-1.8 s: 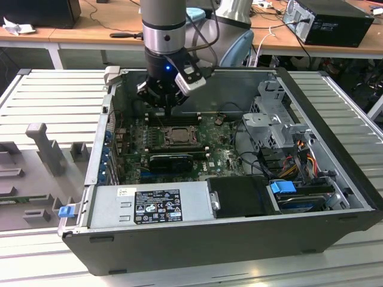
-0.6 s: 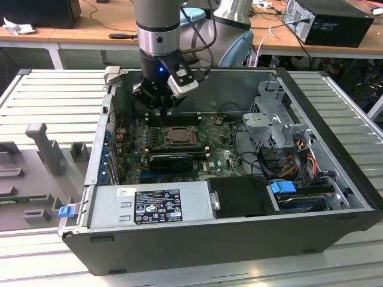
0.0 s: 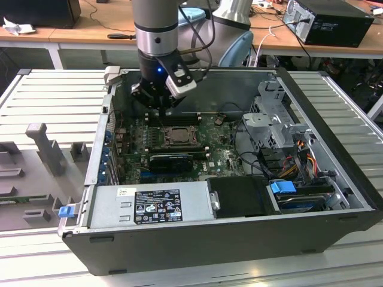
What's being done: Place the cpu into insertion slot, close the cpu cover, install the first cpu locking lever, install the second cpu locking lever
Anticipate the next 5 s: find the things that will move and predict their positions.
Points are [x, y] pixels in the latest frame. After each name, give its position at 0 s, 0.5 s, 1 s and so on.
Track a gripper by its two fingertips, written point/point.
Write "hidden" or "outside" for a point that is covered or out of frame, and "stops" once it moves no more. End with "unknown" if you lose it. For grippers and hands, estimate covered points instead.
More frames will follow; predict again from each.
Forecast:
gripper: [163, 121]/[162, 121] [160, 121]/[160, 121] [153, 122]/[153, 122] [151, 120]/[151, 120] [149, 118]/[149, 118] [148, 116]/[148, 116] [148, 114]/[148, 114] [152, 114]/[152, 114] [156, 114]/[155, 114] [158, 114]/[157, 114] [160, 114]/[160, 114]

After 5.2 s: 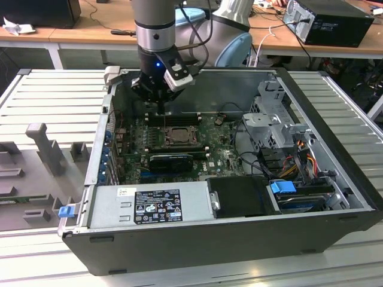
first metal cpu locking lever: [165, 120] [171, 121] [177, 121] stops
gripper: [161, 114]/[161, 114] [163, 114]/[163, 114] [166, 114]/[166, 114] [172, 113]/[172, 113] [175, 115]/[175, 115] [177, 116]/[177, 116] [178, 118]/[178, 118] [178, 119]/[178, 119] [179, 119]/[178, 119] [181, 119]/[181, 119] [182, 119]/[182, 119]

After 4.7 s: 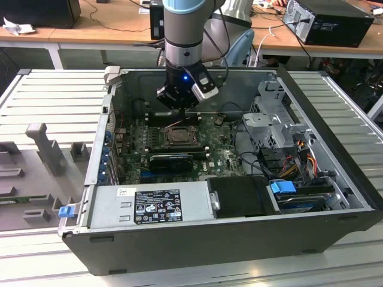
gripper: [182, 119]/[181, 119] [183, 120]/[183, 120] [184, 121]/[184, 122] [185, 123]/[184, 123] [185, 125]/[184, 125] [185, 126]/[185, 126] [185, 127]/[185, 127] [185, 127]/[185, 127] [185, 124]/[185, 124] [186, 120]/[185, 120] [186, 120]/[186, 121]

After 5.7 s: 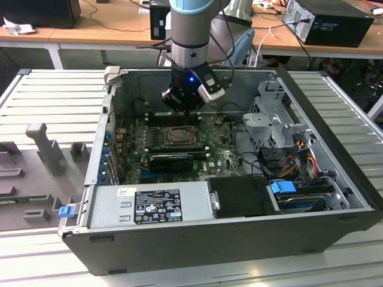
gripper: [186, 122]/[186, 122] [186, 123]/[186, 123] [187, 126]/[186, 126] [187, 123]/[187, 123] [188, 130]/[188, 130] [187, 136]/[187, 136] [187, 138]/[187, 138] [185, 139]/[185, 139] [174, 140]/[174, 140] [173, 142]/[173, 142] [170, 142]/[170, 142]

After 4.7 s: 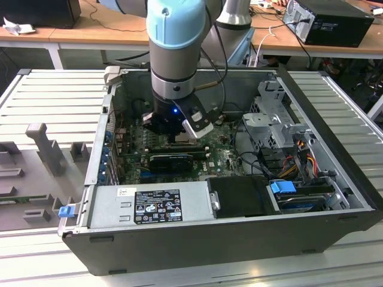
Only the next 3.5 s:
gripper: [172, 142]/[171, 142] [170, 143]/[170, 143] [168, 145]/[168, 145] [166, 147]/[166, 147] stops

